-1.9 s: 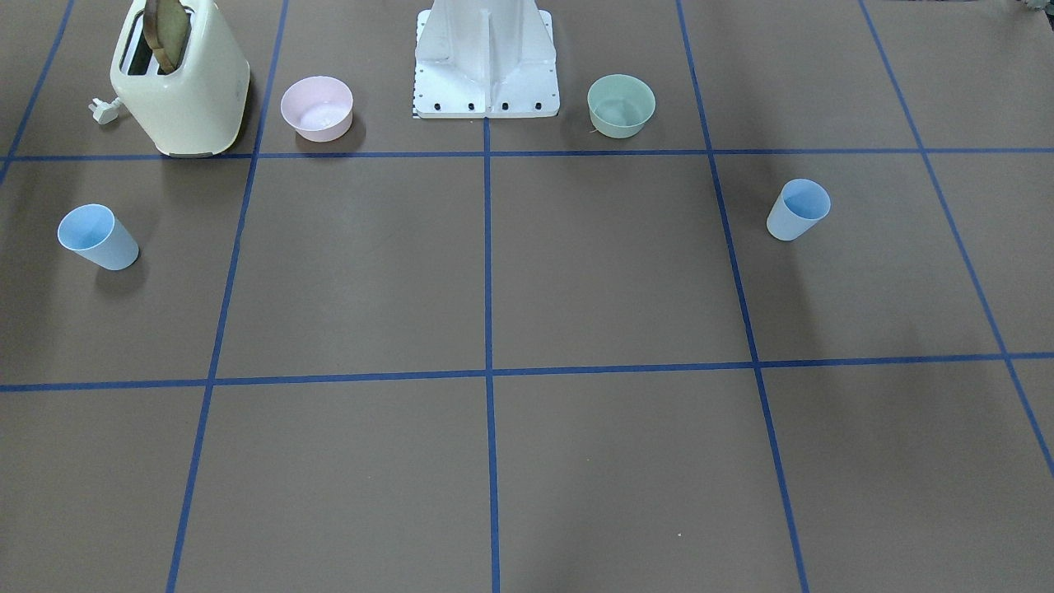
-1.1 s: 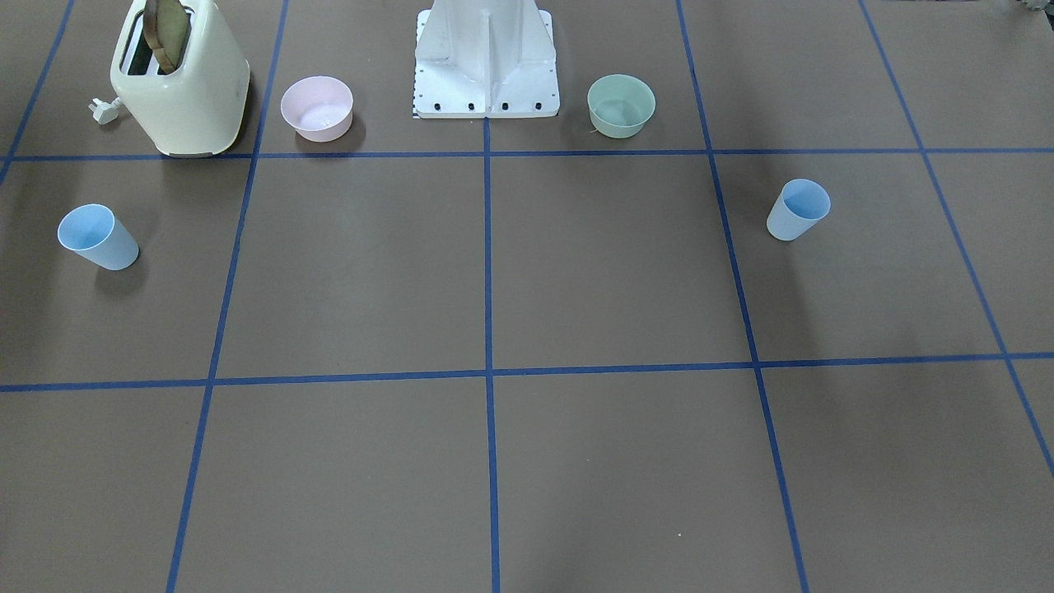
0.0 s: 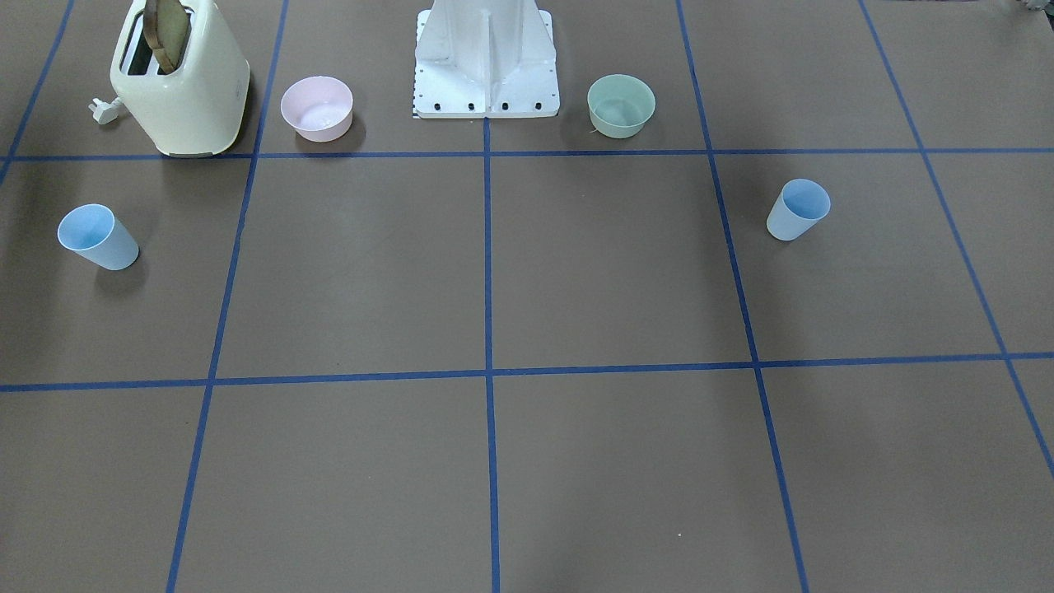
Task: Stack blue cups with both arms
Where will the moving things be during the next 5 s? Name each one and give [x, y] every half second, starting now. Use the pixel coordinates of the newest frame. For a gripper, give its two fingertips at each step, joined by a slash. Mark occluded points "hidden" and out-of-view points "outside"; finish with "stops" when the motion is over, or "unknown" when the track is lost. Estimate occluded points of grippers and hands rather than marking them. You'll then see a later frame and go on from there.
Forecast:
light blue cup: [797, 209] [797, 209] [797, 209] [797, 209] [796, 208] [791, 209] [743, 227] [682, 244] [568, 253] [486, 261] [492, 264]
robot's left gripper: outside outside/[1049, 240] [957, 222]/[903, 209] [888, 213]/[834, 204] [847, 212]/[809, 204] [819, 208]/[818, 208] [792, 216]/[791, 215] [672, 256]/[671, 256] [538, 259]/[537, 258] [507, 262]/[506, 262] [524, 266]/[495, 264]

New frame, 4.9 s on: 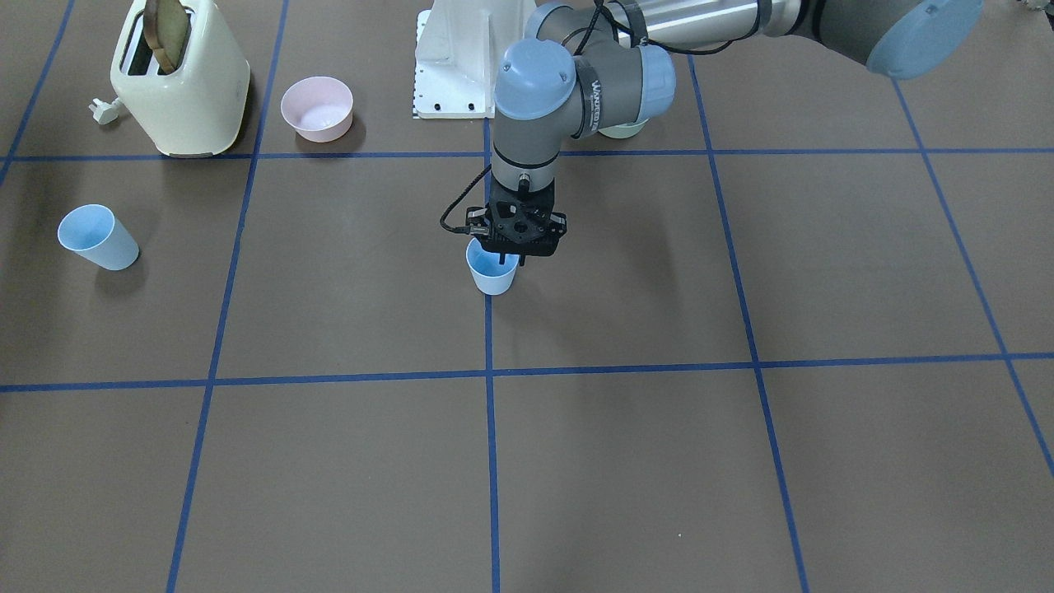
light blue cup: [99, 237] [99, 237] [99, 237] [99, 237] [99, 237] [99, 237] [99, 237] [105, 242] [180, 244] [295, 244] [409, 244]
robot's left gripper: [518, 266]/[499, 264] [571, 267]/[507, 259] [834, 298]/[759, 275] outside outside outside outside outside outside outside outside
robot's right gripper: outside outside outside outside [21, 245]/outside [65, 250]/outside [83, 261]/[27, 282] [72, 269]/[64, 272] [88, 262]/[86, 263] [178, 299]/[175, 300] [369, 265]/[366, 265]

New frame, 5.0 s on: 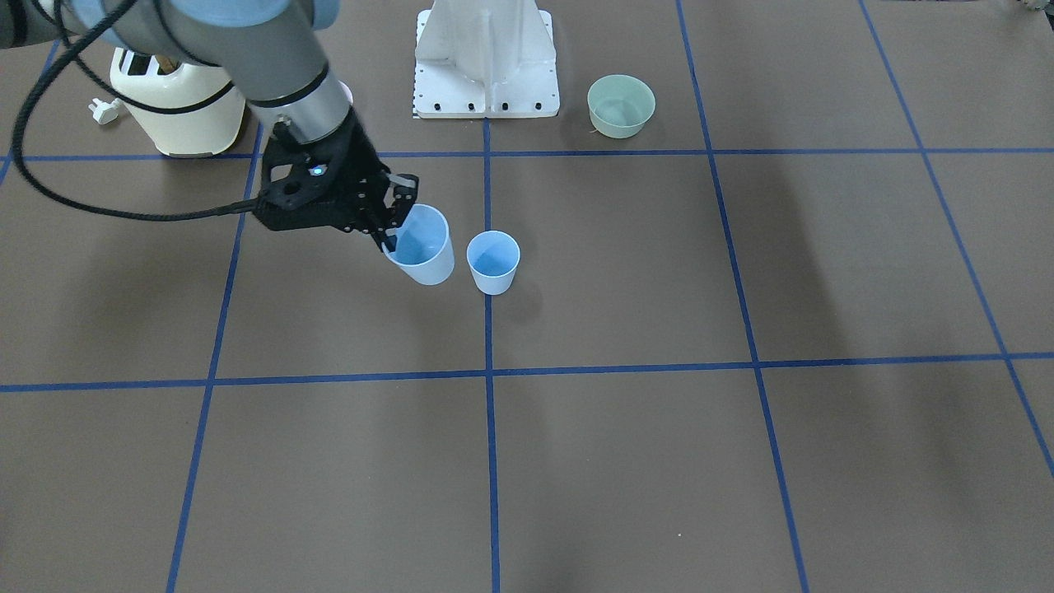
light blue cup: [420, 244] [477, 232] [496, 231] [493, 237] [491, 244] [494, 255] stops
robot's right gripper: [385, 259]/[383, 260] [471, 231]/[469, 231] [472, 235]/[469, 235] [467, 240]/[464, 240] [469, 245]/[464, 245] [493, 247]/[441, 247] [432, 287]/[361, 290] [168, 362]/[76, 378] outside outside outside

